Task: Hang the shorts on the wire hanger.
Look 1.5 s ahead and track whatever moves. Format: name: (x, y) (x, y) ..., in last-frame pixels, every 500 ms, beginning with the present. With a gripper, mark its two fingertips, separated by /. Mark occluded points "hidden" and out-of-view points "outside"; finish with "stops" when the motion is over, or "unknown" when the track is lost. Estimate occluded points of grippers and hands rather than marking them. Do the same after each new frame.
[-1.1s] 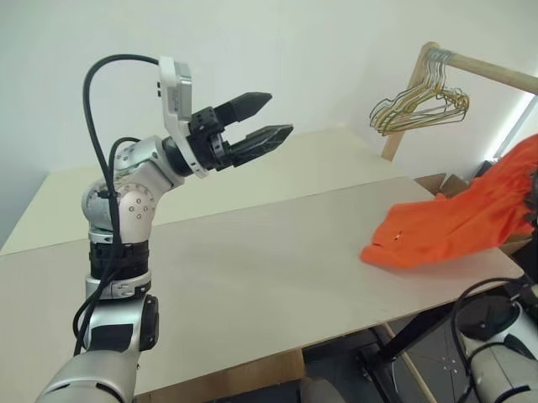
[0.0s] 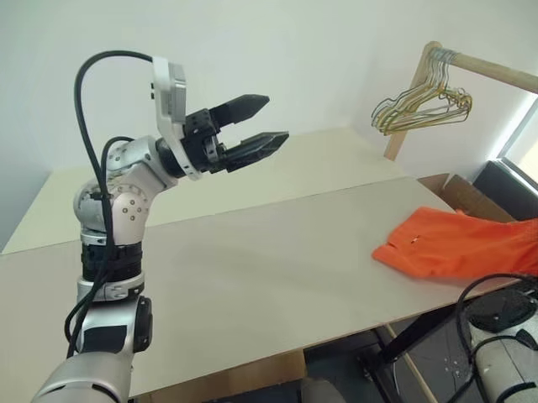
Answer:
orange shorts: (464, 246) (471, 261) (476, 278) (481, 292)
left gripper: (269, 98)/(289, 133) (251, 129)/(271, 166) (229, 169)/(249, 206) (212, 200)/(231, 238)

